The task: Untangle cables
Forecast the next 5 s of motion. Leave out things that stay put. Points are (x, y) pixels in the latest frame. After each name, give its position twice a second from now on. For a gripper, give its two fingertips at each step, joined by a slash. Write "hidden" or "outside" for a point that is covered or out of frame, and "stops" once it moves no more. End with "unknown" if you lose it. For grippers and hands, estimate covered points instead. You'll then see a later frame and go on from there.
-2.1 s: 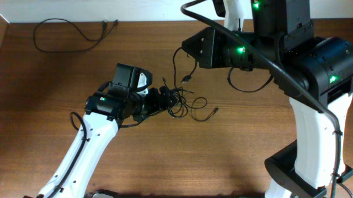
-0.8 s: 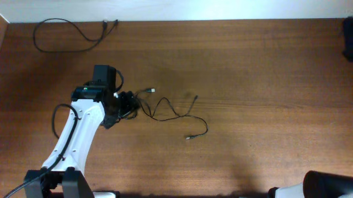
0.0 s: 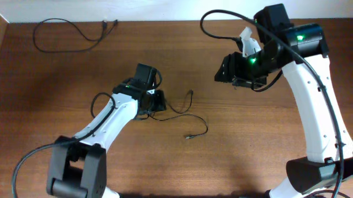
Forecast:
black cable with black plug: (167, 107) (159, 109) (154, 110) (150, 109) (149, 109) (144, 112) (129, 118) (135, 110) (138, 109) stops
black cable with silver plug: (174, 118) (176, 118) (177, 117) (175, 117) (170, 116) (202, 115) (292, 118) (261, 111) (253, 112) (254, 117) (255, 120)
robot's left gripper: (151, 106)/(164, 104) (158, 110)/(158, 110) (153, 93)/(153, 93) (142, 92)/(142, 92) (140, 94)/(140, 94) (121, 103)/(121, 103) (78, 123)/(78, 123) (113, 99)/(113, 99) (117, 109)/(126, 103) (123, 118)/(147, 110) (139, 117)/(139, 117)
robot's right gripper: (215, 79)/(231, 83) (200, 91)/(217, 92) (178, 109)/(203, 112) (165, 100)/(183, 110) (169, 103)/(181, 110) (218, 66)/(218, 66) outside (296, 74)/(296, 74) (276, 92)/(284, 101) (217, 100)/(237, 109) (216, 101)/(236, 110)

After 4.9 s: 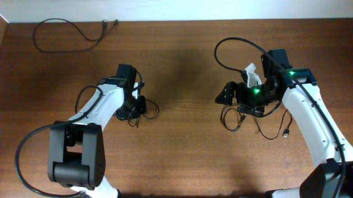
black cable with black plug: (141, 111) (112, 84) (69, 48) (66, 60) (47, 80) (33, 91) (28, 85) hidden (40, 77) (30, 80) (27, 88)
robot's left gripper: (139, 116)/(139, 116) (127, 43)/(127, 43) outside (47, 21)/(47, 21) (3, 51)/(3, 51) (11, 64)/(11, 64) outside (37, 64)/(51, 60) (50, 76)/(75, 69) (38, 94)/(39, 94) (48, 85)/(54, 81)

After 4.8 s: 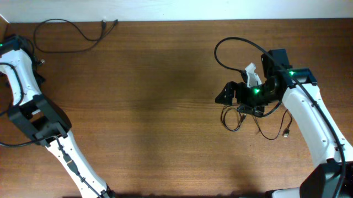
black cable with black plug: (25, 83) (30, 96) (34, 93) (37, 90) (40, 88) (40, 88) (40, 83) (34, 83) stops
robot's left gripper: (28, 99)/(28, 98) (56, 79)/(80, 70) outside/(10, 94) (19, 115)/(26, 101) (26, 98)/(37, 83) (22, 95)/(27, 89) (22, 73)/(27, 63) (6, 62)/(25, 43) (137, 68)/(160, 63) (184, 85)/(209, 91) (218, 116)/(241, 123)
robot's right gripper: (216, 101)/(236, 109) (216, 101)/(236, 110) (216, 101)/(236, 110) (216, 101)/(236, 109) (216, 101)/(236, 109) (216, 101)/(236, 110) (216, 101)/(236, 109) (216, 101)/(236, 110) (216, 101)/(236, 109) (283, 81)/(298, 102) (305, 93)/(322, 117)

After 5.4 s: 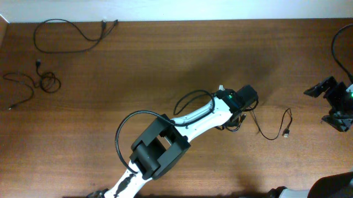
black cable with silver plug: (255, 120) (242, 112) (137, 83) (43, 117) (34, 129) (34, 131) (33, 132) (33, 134) stops
robot's left gripper: (218, 118)/(227, 119) (198, 110)/(198, 110) (114, 73)/(114, 73) (1, 111)/(1, 111) outside (10, 127)/(12, 121) (40, 117)/(48, 107) (34, 129)/(40, 121) (55, 70)/(76, 51) (94, 120)/(130, 117) (89, 153)/(125, 152)
robot's right gripper: (305, 93)/(322, 117) (305, 93)/(322, 117) (305, 93)/(322, 117) (305, 93)/(322, 117) (305, 93)/(322, 117) (305, 93)/(322, 117) (305, 93)/(322, 117) (305, 93)/(322, 117) (305, 93)/(322, 117) (305, 94)/(322, 118) (290, 113)/(313, 132)

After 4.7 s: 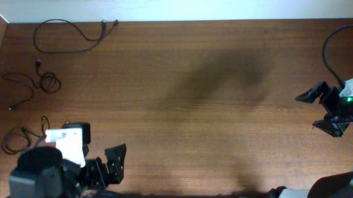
robot's left gripper: (90, 148)/(125, 147) (89, 154)/(125, 152) (89, 154)/(125, 152) (89, 154)/(125, 153) (90, 154)/(125, 153) (90, 154)/(125, 153) (90, 154)/(125, 153) (90, 154)/(125, 153) (90, 154)/(125, 153) (90, 154)/(125, 153) (87, 165)/(122, 163)
robot's right gripper: (295, 100)/(312, 123) (283, 129)/(311, 143) (280, 139)/(307, 156) (284, 133)/(311, 151) (240, 136)/(265, 127) (253, 118)/(282, 113) (250, 121)/(279, 118) (254, 120)/(284, 118) stops

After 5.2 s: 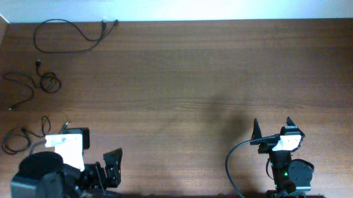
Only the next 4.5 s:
robot's left gripper: (85, 153)/(121, 152) (107, 126)/(139, 141) (107, 122)/(139, 134) (104, 115)/(136, 124) (105, 115)/(135, 122) (101, 119)/(131, 121) (101, 120)/(131, 121) (96, 121)/(125, 120) stops

